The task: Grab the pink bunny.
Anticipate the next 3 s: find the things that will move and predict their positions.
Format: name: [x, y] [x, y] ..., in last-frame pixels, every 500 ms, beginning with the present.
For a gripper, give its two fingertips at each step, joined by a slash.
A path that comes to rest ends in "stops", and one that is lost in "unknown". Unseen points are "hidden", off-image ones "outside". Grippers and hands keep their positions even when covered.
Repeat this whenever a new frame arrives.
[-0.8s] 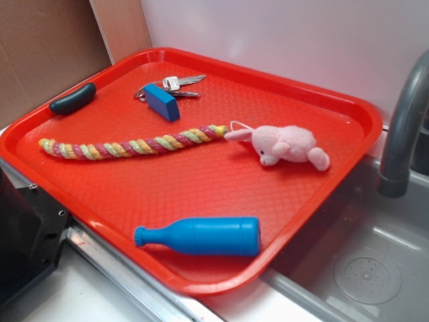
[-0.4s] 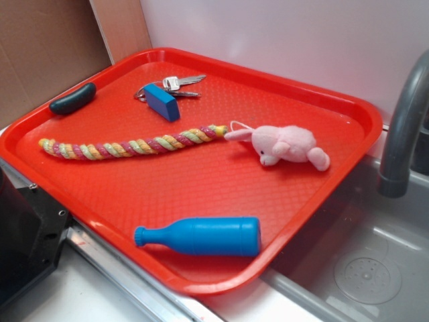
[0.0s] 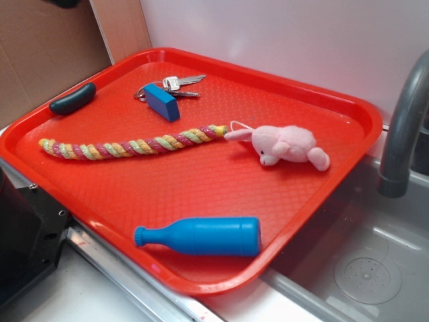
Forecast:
pink plush bunny: [283, 145] [283, 145] [283, 145] [283, 145] [283, 145] [280, 142] [216, 80]
robot's right gripper: outside/[77, 2] outside/[177, 25] [251, 33]/[259, 69] [286, 93]/[291, 130] [298, 138]/[300, 175] [295, 144]/[299, 169] [223, 84]/[238, 107]

